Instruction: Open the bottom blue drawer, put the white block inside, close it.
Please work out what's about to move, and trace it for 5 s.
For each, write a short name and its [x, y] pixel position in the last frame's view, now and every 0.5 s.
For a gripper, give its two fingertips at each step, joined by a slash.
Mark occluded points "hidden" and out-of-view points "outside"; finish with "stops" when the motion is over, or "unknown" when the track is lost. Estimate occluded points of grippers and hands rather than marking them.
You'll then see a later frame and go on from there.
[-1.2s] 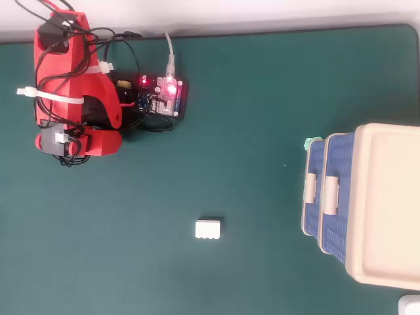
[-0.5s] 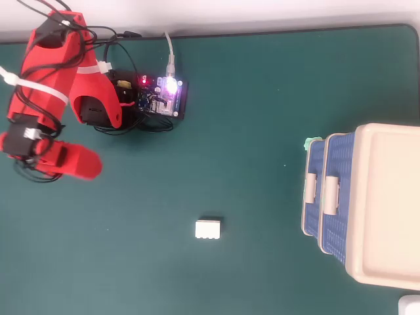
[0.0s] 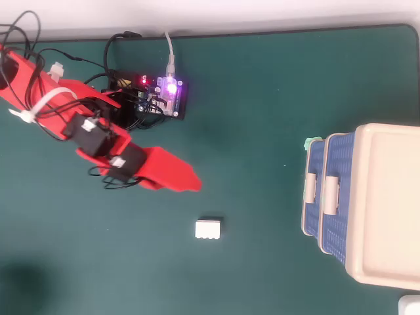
blue drawer with beige handle: [343, 192] [343, 192] [343, 192] [343, 192] [321, 190] [299, 189] stops
gripper: [184, 194]/[200, 193] [267, 187]/[272, 180] [311, 196]/[316, 188] [321, 183]/[324, 181] [270, 189]/[272, 189] [216, 199]/[222, 201] [152, 226]/[175, 228] [145, 264]/[159, 240] [174, 263]/[180, 237] [221, 246]/[223, 224] [220, 240]/[224, 229]

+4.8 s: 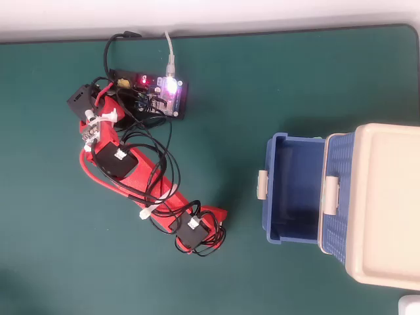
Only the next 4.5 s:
white block: hidden hidden [203, 238] [294, 199] [301, 190] [301, 190] [329, 190] hidden hidden hidden
blue drawer with beige handle: [299, 189] [299, 189] [299, 189] [299, 189] [299, 189] [299, 189] [331, 191] [343, 192] stops
gripper: [221, 249]/[225, 230] [218, 238]/[223, 228] [219, 251]/[232, 247] [306, 208]/[320, 205] [264, 202]/[289, 195] [239, 193]/[262, 192] [284, 186]/[306, 182] [283, 204]/[307, 202] [75, 188]/[98, 189] [95, 148]/[114, 147]

